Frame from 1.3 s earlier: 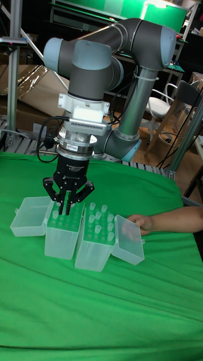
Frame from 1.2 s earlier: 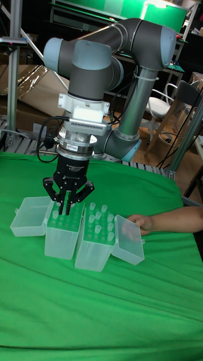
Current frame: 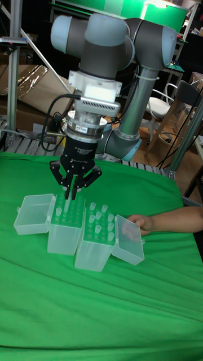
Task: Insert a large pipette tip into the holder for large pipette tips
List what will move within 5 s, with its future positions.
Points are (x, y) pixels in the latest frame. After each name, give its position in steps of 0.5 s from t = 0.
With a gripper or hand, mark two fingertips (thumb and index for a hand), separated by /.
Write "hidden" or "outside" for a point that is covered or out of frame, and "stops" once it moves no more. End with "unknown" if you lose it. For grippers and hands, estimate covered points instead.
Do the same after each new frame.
large translucent pipette tip: (67, 211) (70, 200) (73, 189) (75, 178) (87, 186) (98, 194) (100, 201) (100, 207) (99, 211) (99, 210) (98, 208)
large translucent pipette tip: (57, 225) (57, 224) (57, 222) stops
clear lidded tip box with green rack: (54, 223) (54, 221) (55, 220) (55, 218) stops
black two-finger gripper: (66, 199)/(73, 200) (70, 187)/(77, 188) (74, 175)/(81, 176) (78, 163)/(85, 165) (90, 171)/(97, 173) (101, 179)/(109, 181) (104, 185)/(111, 186) (104, 190)/(111, 191) (103, 194)/(111, 195) (102, 193)/(110, 194) (102, 192)/(109, 193)

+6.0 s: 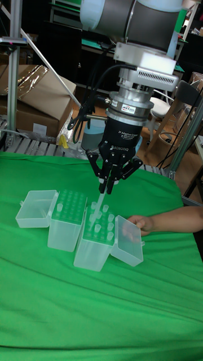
large translucent pipette tip: (98, 210) (93, 223) (89, 235) (88, 240) stops
black two-finger gripper: (101, 193)/(109, 194) (95, 196)/(104, 196) (88, 199)/(100, 199) (75, 202)/(87, 202) (60, 205)/(71, 204) (58, 206)/(70, 204) (56, 206)/(68, 205) (55, 207)/(66, 205) (55, 209)/(66, 207) (56, 210)/(65, 209) (57, 210)/(65, 209)

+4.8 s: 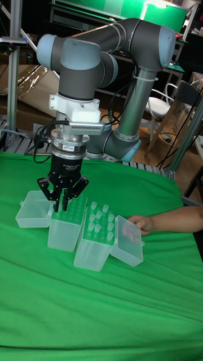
large translucent pipette tip: (88, 240) (88, 240) (88, 240) (88, 240) (88, 240) (88, 240) (87, 238) (87, 234) stops
large translucent pipette tip: (57, 221) (58, 217) (59, 212) (61, 205) (66, 195) (74, 185) (87, 185) (101, 189) (105, 195) (104, 202) (101, 208)
clear lidded tip box with many tips: (106, 240) (106, 240) (106, 240) (106, 240) (106, 240) (106, 240) (107, 242) (107, 244) (108, 246) (108, 248) (108, 248)
black two-finger gripper: (56, 212)/(64, 211) (57, 207)/(65, 206) (59, 202)/(66, 201) (62, 193)/(69, 193) (68, 182)/(75, 182) (78, 171)/(85, 172) (91, 171)/(99, 172) (105, 174)/(112, 175) (110, 180)/(117, 181) (109, 188)/(116, 189) (106, 194)/(114, 194)
human hand: (139, 226)/(124, 231) (139, 226)/(124, 231) (139, 226)/(124, 231) (139, 226)/(124, 231) (139, 226)/(124, 231) (139, 226)/(124, 231) (143, 235)/(128, 239) (147, 246)/(132, 251) (149, 253)/(133, 257) (149, 258)/(133, 261) (150, 256)/(133, 260)

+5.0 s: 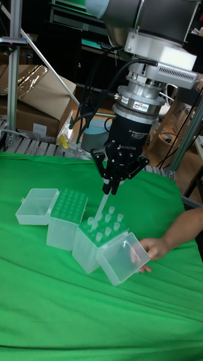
large translucent pipette tip: (87, 234) (86, 238) (86, 241) (87, 242) (87, 242) (87, 242) (87, 242) (87, 242) (87, 242) (114, 248) (141, 253)
large translucent pipette tip: (101, 208) (103, 213) (106, 216) (108, 216) (109, 217) (110, 218) (110, 220) (105, 232) (97, 249) (125, 254) (153, 259)
clear lidded tip box with many tips: (108, 248) (107, 246) (107, 243) (107, 243) (107, 242) (107, 242) (107, 242) (107, 242) (107, 242) (132, 246) (157, 250)
black two-finger gripper: (106, 194)/(114, 194) (108, 198)/(116, 198) (111, 200)/(119, 201) (113, 201)/(120, 202) (115, 201)/(122, 202) (116, 201)/(123, 202) (116, 204)/(123, 204) (112, 208)/(119, 209) (106, 214)/(114, 215) (87, 213)/(93, 214) (69, 212)/(73, 213)
human hand: (150, 256)/(133, 260) (148, 247)/(131, 250) (143, 233)/(126, 241) (142, 230)/(125, 239) (142, 229)/(124, 238) (141, 229)/(123, 238) (140, 228)/(123, 238) (139, 228)/(123, 237) (138, 228)/(123, 236) (159, 229)/(143, 233) (180, 230)/(164, 229)

